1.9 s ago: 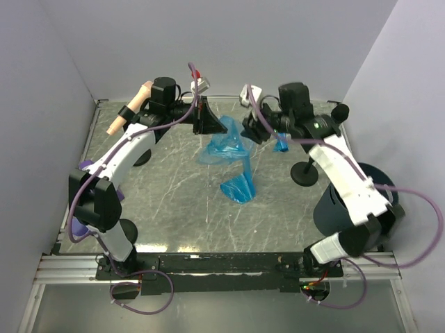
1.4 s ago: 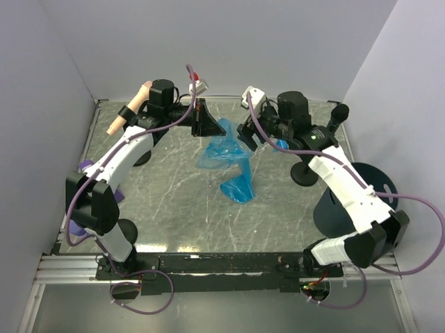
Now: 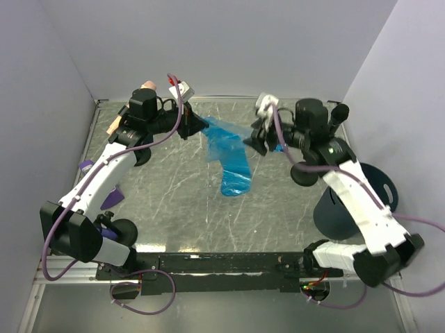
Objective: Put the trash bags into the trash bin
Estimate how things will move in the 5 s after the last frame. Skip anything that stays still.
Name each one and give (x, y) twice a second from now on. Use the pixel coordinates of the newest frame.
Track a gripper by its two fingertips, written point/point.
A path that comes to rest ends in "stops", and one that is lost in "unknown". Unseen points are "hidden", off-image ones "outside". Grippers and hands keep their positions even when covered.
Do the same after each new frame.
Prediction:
unfolded blue trash bag: (230, 153) (229, 153) (225, 154) (223, 152) (222, 152) (222, 153) (221, 151) (222, 149) stops
robot's left gripper: (208, 125)/(208, 125) (210, 126)/(210, 126) (199, 120)/(199, 120) (196, 121)/(196, 121) (204, 115)/(204, 115) (208, 113)/(208, 113) (207, 113)/(207, 113) (198, 109)/(198, 109) (196, 106)/(196, 106) (203, 109)/(203, 109) (208, 118)/(208, 118)
robot's right gripper: (243, 140)/(251, 126) (227, 153)/(231, 141) (236, 155)/(236, 155) (251, 153)/(251, 153) (241, 155)/(243, 147) (221, 158)/(223, 143) (218, 145)/(218, 145) (238, 152)/(238, 152) (251, 159)/(251, 159) (245, 153)/(251, 136) (232, 147)/(239, 132)

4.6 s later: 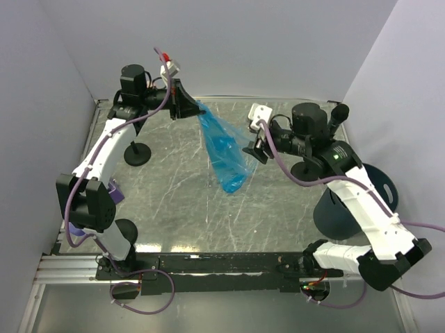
unfolded blue trash bag: (225, 148) (225, 149) (226, 151) (226, 150) (224, 147) (224, 145) (224, 137) (225, 123) (228, 115) (234, 40) (238, 147)
robot's left gripper: (206, 111)/(206, 111) (207, 119)/(207, 119) (208, 123)/(208, 123) (204, 114)/(208, 126) (176, 125)/(194, 137) (199, 142)/(217, 143) (210, 138)/(210, 138) (193, 111)/(193, 111) (201, 101)/(201, 101) (208, 23)/(208, 23) (207, 164)/(207, 164)
robot's right gripper: (242, 149)/(249, 131) (233, 145)/(239, 131) (229, 145)/(235, 133) (230, 138)/(230, 138) (226, 122)/(226, 122) (227, 118)/(227, 118) (237, 119)/(237, 119) (258, 99)/(258, 99) (253, 93)/(253, 93) (260, 30)/(260, 30) (262, 160)/(262, 160)

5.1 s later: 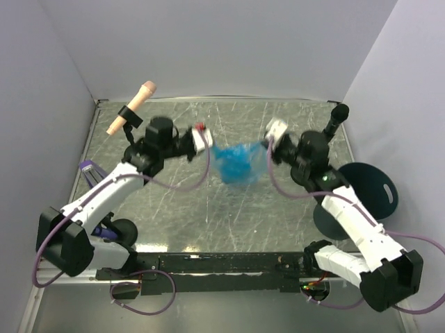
unfolded blue trash bag: (238, 163) (243, 101) (254, 87) (240, 153) (236, 45) (239, 95) (243, 142) (241, 72) (237, 142) (228, 120) (229, 98)
robot's left gripper: (213, 143)/(213, 143) (191, 35)/(191, 35) (210, 139)/(210, 139) (211, 135)/(211, 135) outside (200, 183)/(200, 183) (211, 113)/(211, 113) (192, 26)/(192, 26) (199, 189)/(199, 189) (195, 90)/(195, 90) (202, 67)/(202, 67)
robot's right gripper: (261, 142)/(261, 142) (264, 33)/(264, 33) (254, 131)/(254, 131) (258, 137)/(258, 137) (277, 10)/(277, 10) (266, 173)/(266, 173) (261, 113)/(261, 113) (283, 23)/(283, 23) (258, 187)/(258, 187) (259, 86)/(259, 86) (253, 59)/(253, 59)

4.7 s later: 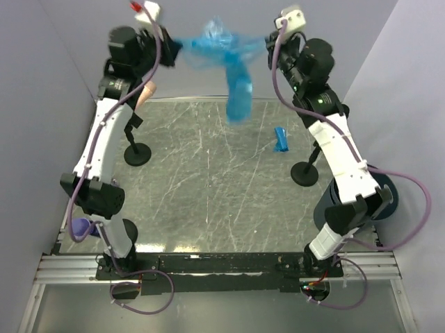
unfolded blue trash bag: (227, 61) (230, 121) (232, 165) (234, 94) (239, 115) (231, 165) (230, 111) (233, 77) (224, 192) (230, 166) (232, 144)
robot's left gripper: (182, 45)/(182, 45) (212, 146)/(212, 146) (212, 148)/(212, 148) (184, 21)/(184, 21) (201, 184)/(201, 184) (199, 150)/(199, 150) (193, 61)/(193, 61) (207, 122)/(207, 122) (202, 175)/(202, 175) (196, 149)/(196, 149) (206, 155)/(206, 155)
robot's right gripper: (265, 38)/(265, 38) (243, 138)/(243, 138) (247, 146)/(247, 146) (254, 33)/(254, 33) (263, 197)/(263, 197) (264, 153)/(264, 153) (260, 55)/(260, 55) (255, 128)/(255, 128) (265, 193)/(265, 193) (264, 137)/(264, 137) (265, 157)/(265, 157)

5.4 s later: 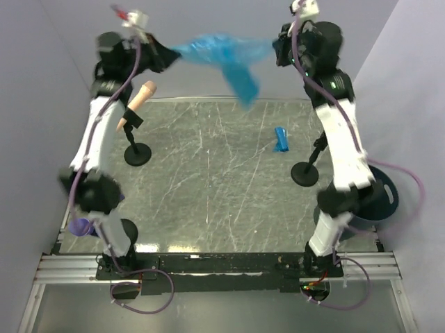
unfolded blue trash bag: (229, 60) (233, 158) (230, 183) (219, 117) (245, 93) (235, 180) (232, 121) (243, 119) (228, 199) (217, 104) (230, 73)
robot's left gripper: (182, 56)/(182, 56) (202, 176)/(202, 176) (214, 148)/(214, 148) (191, 83)/(191, 83) (207, 126)/(207, 126) (203, 170)/(203, 170) (212, 64)/(212, 64) (207, 157)/(207, 157) (206, 174)/(206, 174) (191, 59)/(191, 59) (196, 102)/(196, 102)
robot's right gripper: (272, 43)/(272, 43) (255, 187)/(255, 187) (257, 148)/(257, 148) (262, 94)/(262, 94) (258, 126)/(258, 126) (260, 176)/(260, 176) (228, 78)/(228, 78) (241, 161)/(241, 161) (248, 155)/(248, 155) (259, 78)/(259, 78) (263, 116)/(263, 116)

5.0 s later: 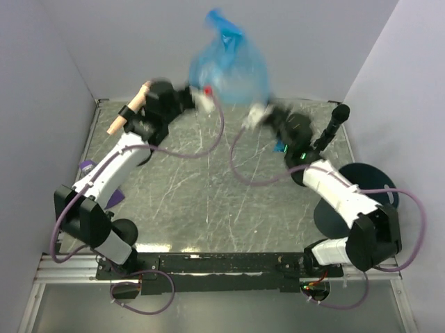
unfolded blue trash bag: (230, 68) (231, 134) (228, 110) (221, 44) (226, 108) (231, 171) (226, 174) (217, 158) (207, 141) (206, 117) (201, 83)
dark round trash bin: (355, 200) (355, 200) (355, 200) (355, 200) (355, 200) (355, 200) (357, 198) (359, 195) (361, 193) (312, 188) (259, 172)
robot's left gripper: (196, 85)/(196, 85) (205, 124)/(205, 124) (194, 101)/(194, 101) (178, 5)/(178, 5) (197, 194)/(197, 194) (197, 174)/(197, 174) (194, 112)/(194, 112) (190, 110)/(190, 110) (196, 99)/(196, 99) (180, 61)/(180, 61) (171, 12)/(171, 12)
robot's right gripper: (267, 97)/(267, 97) (264, 117)/(264, 117) (267, 98)/(267, 98) (260, 29)/(260, 29) (253, 202)/(253, 202) (264, 199)/(265, 191) (277, 117)/(300, 100) (325, 178)/(343, 170) (331, 201)/(331, 201) (302, 197)/(302, 197) (254, 184)/(254, 184)

